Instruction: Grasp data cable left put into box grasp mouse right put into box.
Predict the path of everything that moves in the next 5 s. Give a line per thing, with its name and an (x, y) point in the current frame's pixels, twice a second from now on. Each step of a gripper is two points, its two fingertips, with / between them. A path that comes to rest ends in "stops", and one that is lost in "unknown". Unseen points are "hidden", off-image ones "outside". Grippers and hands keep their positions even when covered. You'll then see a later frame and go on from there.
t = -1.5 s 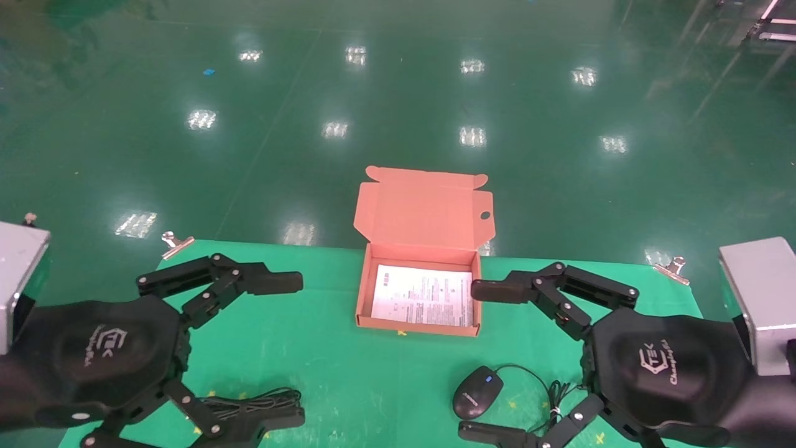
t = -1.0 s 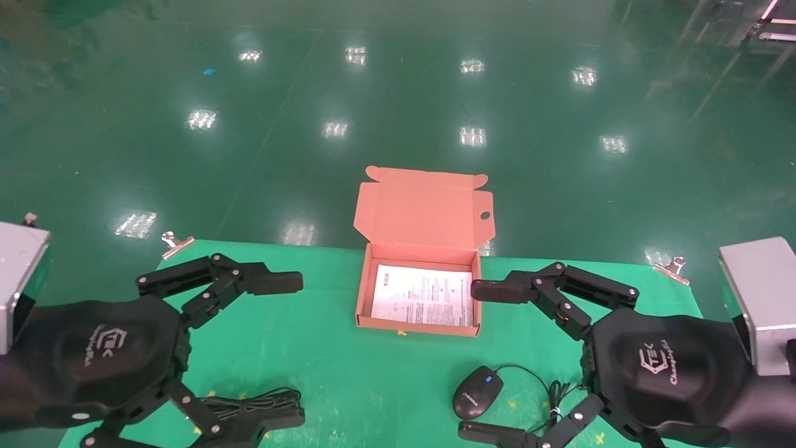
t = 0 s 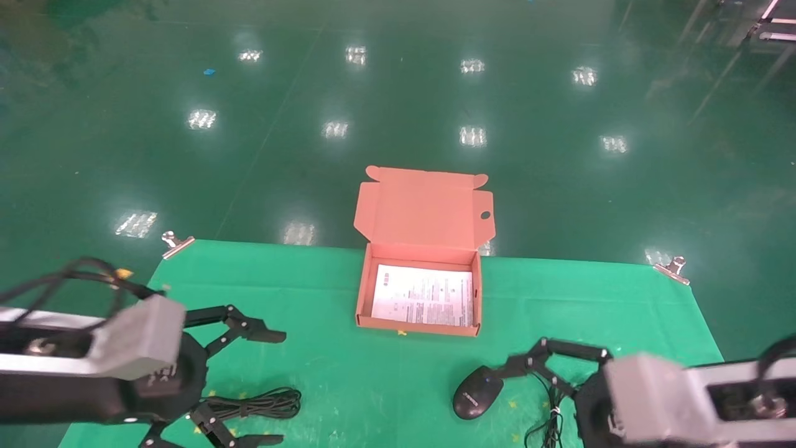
black coiled data cable: (246, 406) (246, 406) (246, 406) (246, 406) (246, 406) (246, 406) (246, 406) (246, 406) (245, 405) (228, 403) (211, 361)
black wired mouse: (478, 392) (478, 392) (478, 392) (478, 392) (478, 392) (478, 392) (478, 392) (478, 392) (478, 392) (492, 371) (501, 295)
robot's left gripper: (277, 437)/(284, 356) (253, 447)/(265, 381) (239, 437)/(248, 382) (235, 436)/(238, 384) (236, 437)/(238, 387) (235, 434)/(237, 385) (235, 440)/(239, 391) (237, 437)/(240, 396) (240, 425)/(241, 406) (217, 424)/(218, 416) (190, 387)/(192, 380)
robot's right gripper: outside/(495, 402) outside/(530, 432) outside/(535, 412) (547, 447)/(512, 401) (509, 427)/(478, 385) (492, 419)/(463, 379) (490, 422)/(461, 382) (486, 418)/(462, 385) (481, 414)/(464, 391) (495, 395)/(481, 372) (539, 326)/(527, 303)

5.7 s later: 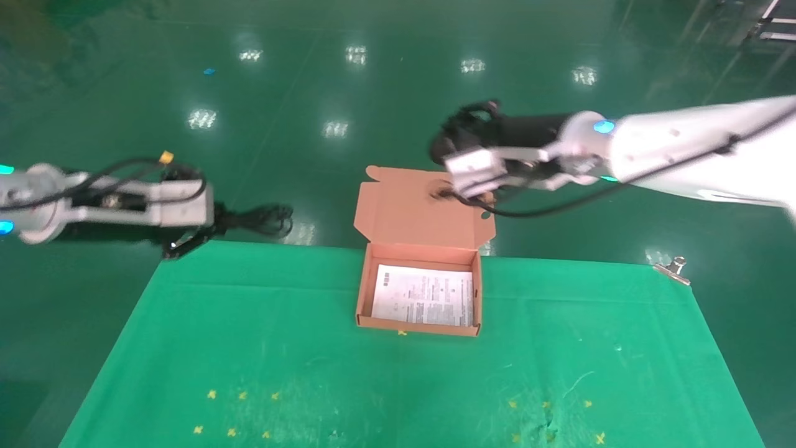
black coiled data cable: (231, 220) (257, 168) (246, 179) (234, 190) (225, 199) (225, 199) (234, 204) (309, 229) (387, 258) (424, 275) (432, 272)
black wired mouse: (456, 143) (392, 128) (389, 171) (386, 214) (388, 252) (407, 272) (415, 275) (420, 270) stops
robot's left gripper: (218, 250)/(218, 243) (248, 188)/(248, 181) (240, 177)/(240, 170) (217, 205)/(217, 198) (215, 209)/(215, 202) (214, 210)/(214, 203) (224, 214)/(224, 207) (290, 231)/(291, 225) (369, 260)/(370, 254) (407, 273)/(408, 268) (416, 273)/(417, 266)
robot's right gripper: (470, 179)/(462, 153) (398, 151)/(392, 124) (381, 166)/(376, 139) (379, 220)/(376, 195) (382, 265)/(383, 240) (399, 286)/(402, 263) (405, 292)/(409, 267) (444, 268)/(450, 234) (518, 249)/(531, 204) (531, 253)/(546, 205) (532, 253)/(547, 205)

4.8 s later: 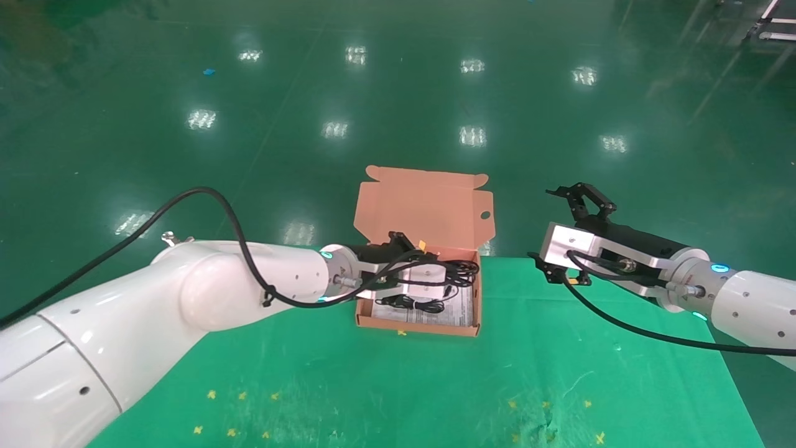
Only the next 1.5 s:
black coiled data cable: (434, 271) (427, 276) (420, 287) (420, 287)
robot's left gripper: (416, 273)/(417, 267) (406, 271)/(408, 259) (370, 266)/(370, 235) (372, 311)/(364, 263)
robot's right gripper: (532, 253)/(547, 205) (532, 247)/(547, 198) (529, 245)/(541, 193) (506, 281)/(522, 228)

